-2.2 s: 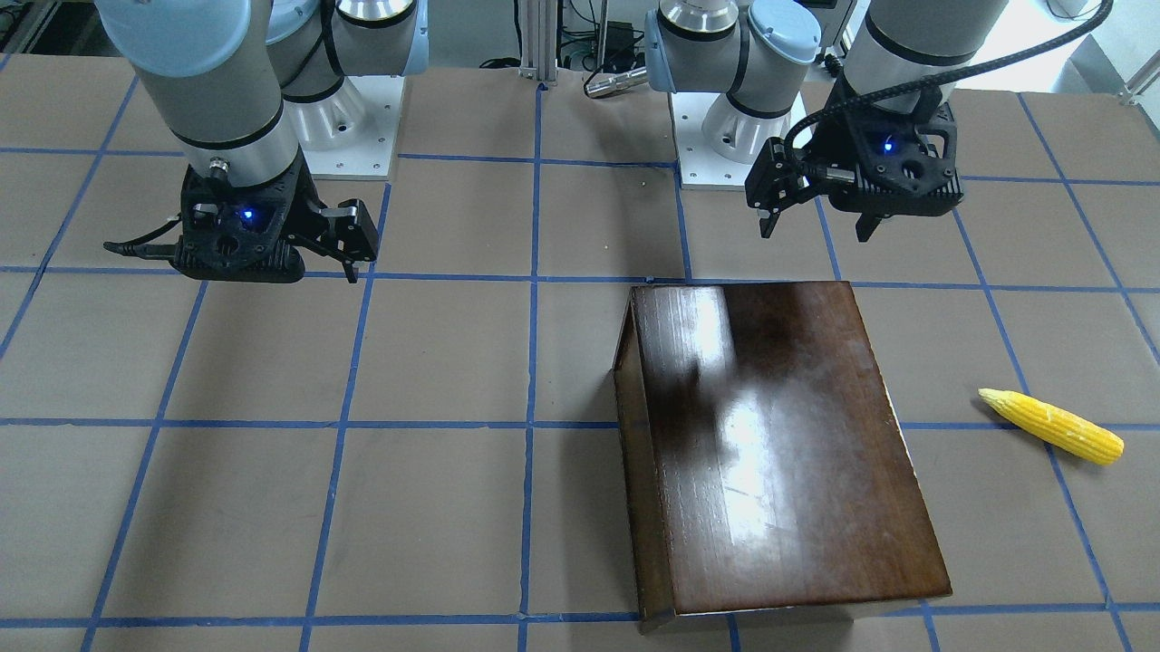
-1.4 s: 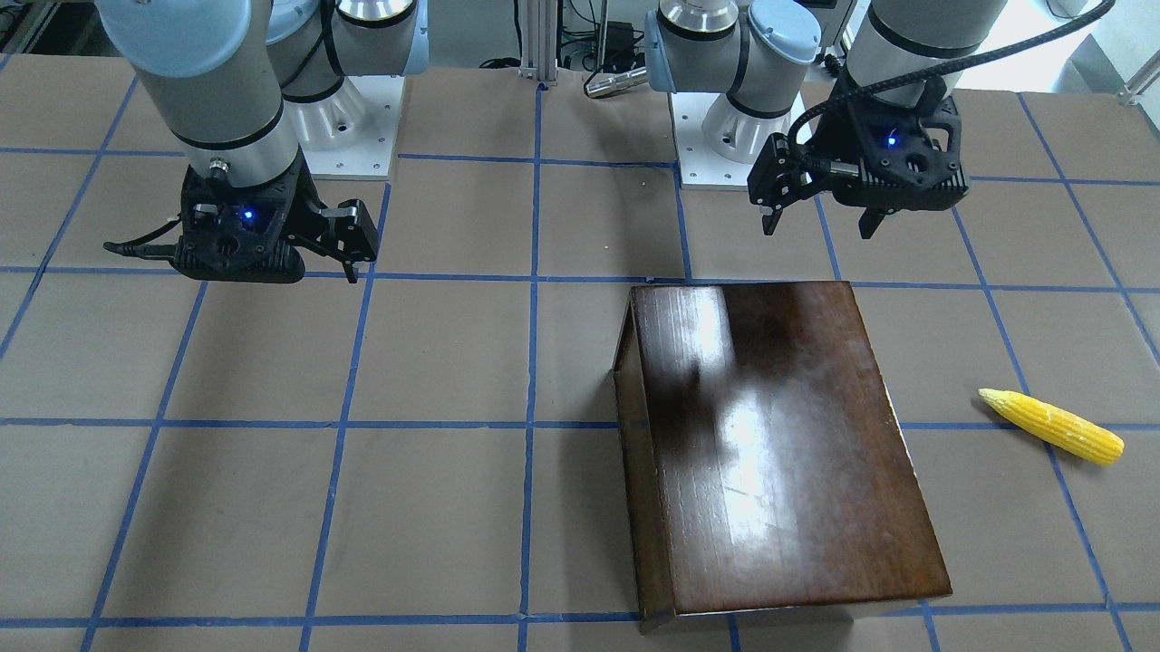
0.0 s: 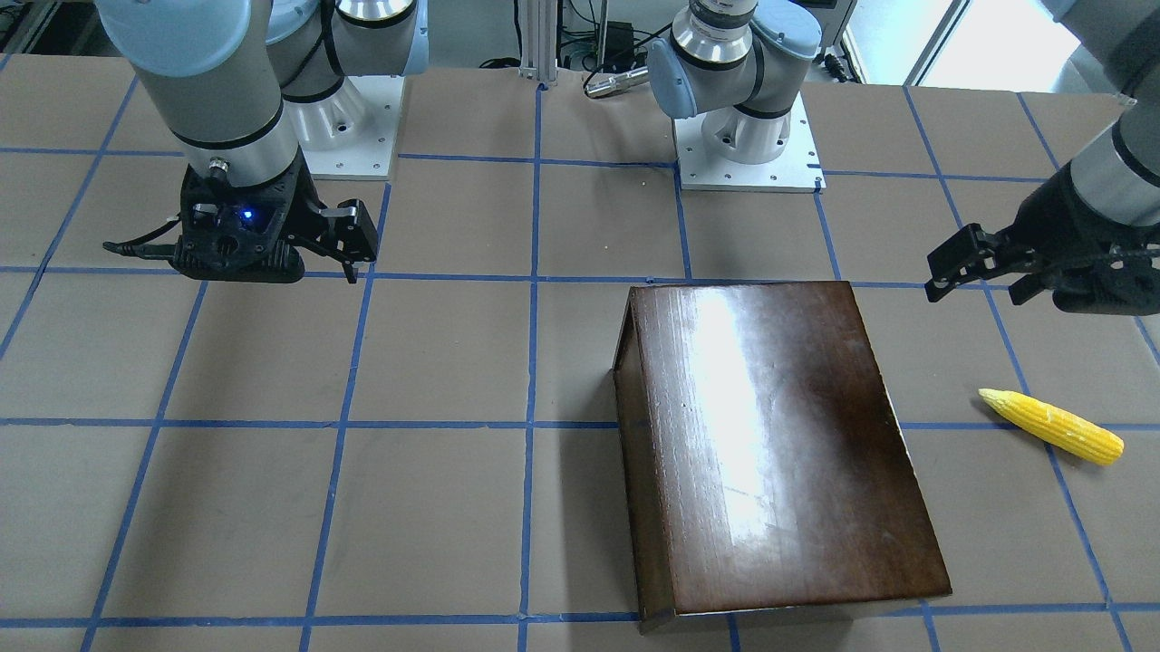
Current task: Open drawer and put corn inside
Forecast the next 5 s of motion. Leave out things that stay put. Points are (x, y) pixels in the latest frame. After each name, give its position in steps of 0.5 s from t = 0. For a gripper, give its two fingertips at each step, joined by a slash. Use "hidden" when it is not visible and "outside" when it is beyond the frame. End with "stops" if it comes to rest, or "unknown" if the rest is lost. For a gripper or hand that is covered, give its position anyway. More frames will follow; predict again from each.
robot's left gripper: (1004, 300)/(928, 297) (990, 352)/(927, 347) (979, 391)/(922, 386) (965, 408)/(912, 400) (952, 416)/(901, 407) (941, 428)/(892, 418) (933, 434)/(885, 424) (929, 443)/(881, 434) (919, 445)/(871, 436) stops

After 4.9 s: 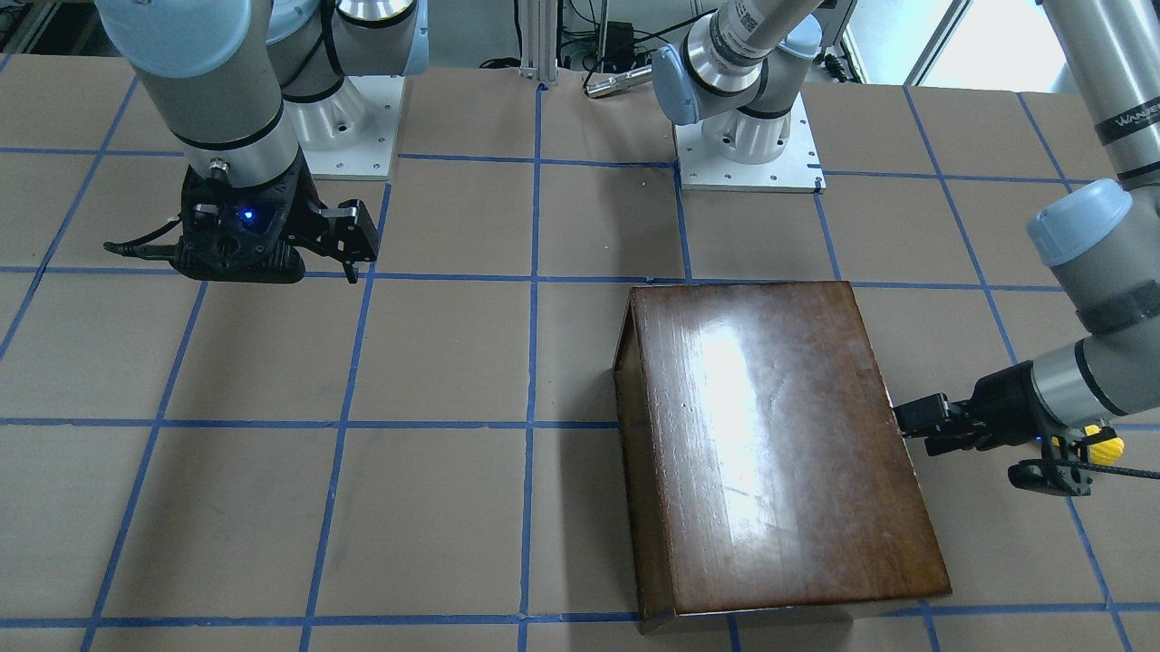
wooden drawer with white handle: hidden (881, 440) (888, 440) (898, 439) (908, 438) (918, 438) (927, 437) (934, 436) (939, 435) stops
robot's left gripper: (921, 448)/(873, 438) (926, 451)/(877, 441) (939, 447)/(887, 438) (954, 445)/(902, 438) (974, 442)/(919, 436) (990, 439)/(934, 435) (1004, 434)/(950, 431) (1011, 432)/(957, 430) stops

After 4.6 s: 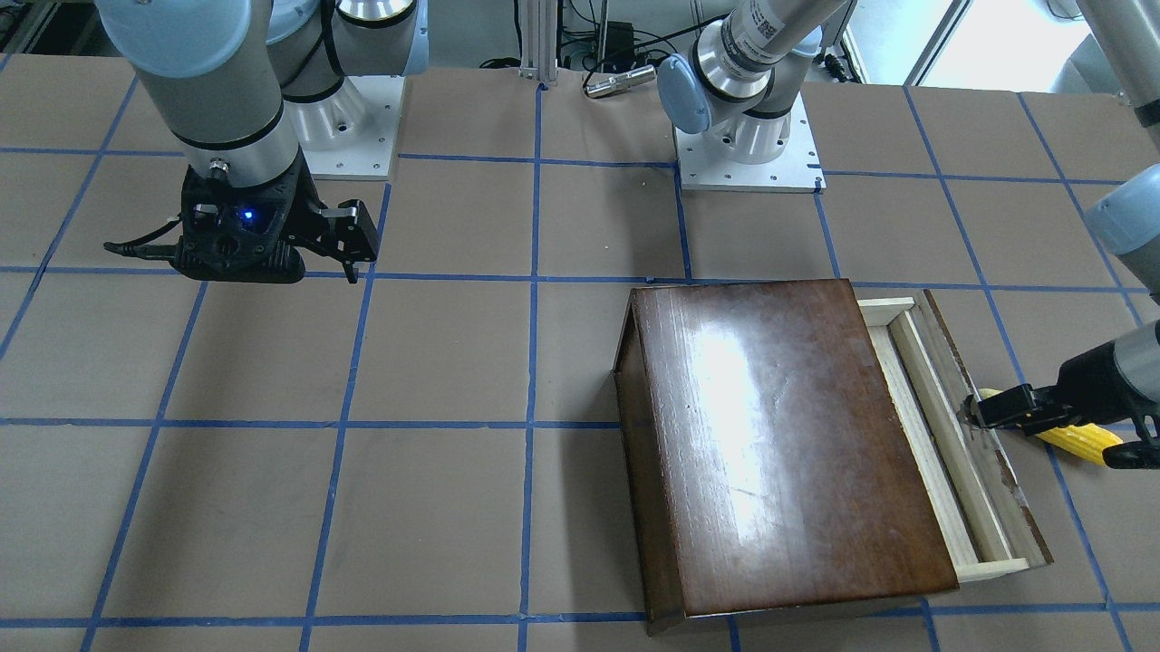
yellow corn cob: (1053, 426) (1053, 426) (1053, 426) (1053, 426) (1053, 426) (1053, 426) (1054, 424) (1054, 422) (1056, 420) (1069, 416) (1081, 411)
robot's left gripper: (1018, 429)/(965, 428) (1019, 428)/(966, 428) (1027, 426)/(972, 424) (1080, 400)/(1019, 400) (1137, 382)/(1079, 391) (1132, 406)/(1079, 418) (1107, 417)/(1059, 428) (1093, 422)/(1047, 434) (1093, 429)/(1050, 440) (1080, 437)/(1063, 442) (1100, 430)/(1087, 434)

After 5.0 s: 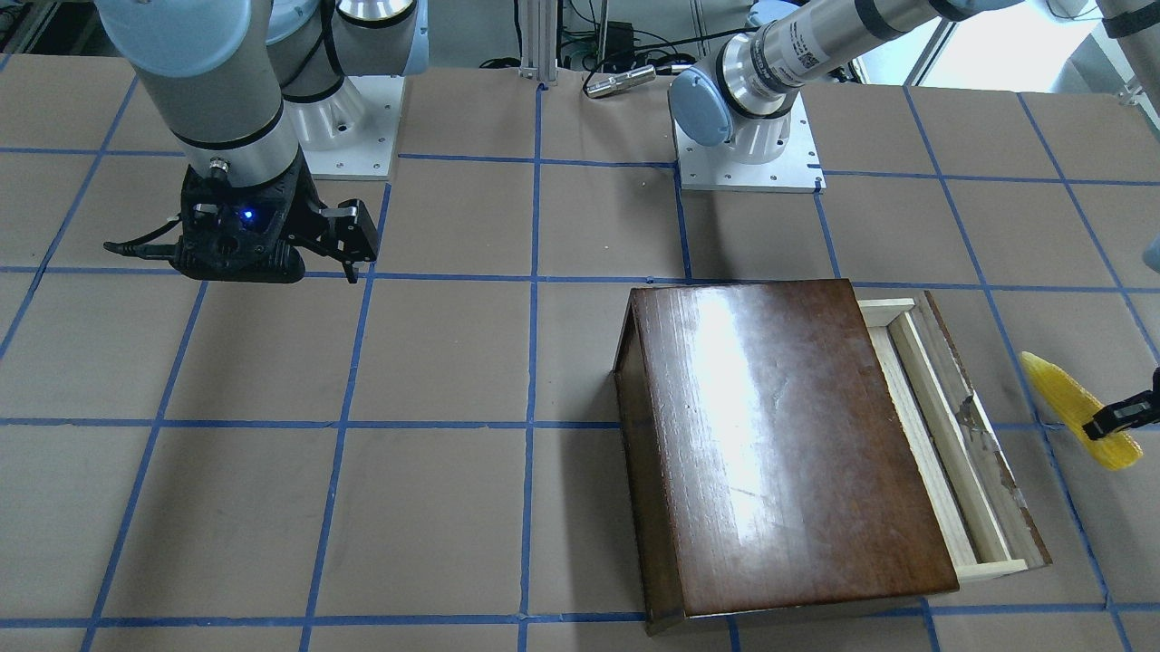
yellow corn cob: (1082, 411) (1094, 393) (1098, 378) (1039, 386) (979, 394) (952, 398) (942, 406) (934, 424) (930, 435) stops
robot's left gripper: (1101, 430)/(1088, 433) (1144, 414)/(1127, 416) (1118, 406)/(1096, 405) (1027, 417)/(1004, 412) (983, 428)/(960, 424) (963, 425)/(941, 422) (963, 430)/(937, 427) (1005, 425)/(926, 417) (1025, 401)/(941, 394) (997, 356)/(906, 355) (900, 295)/(808, 295)

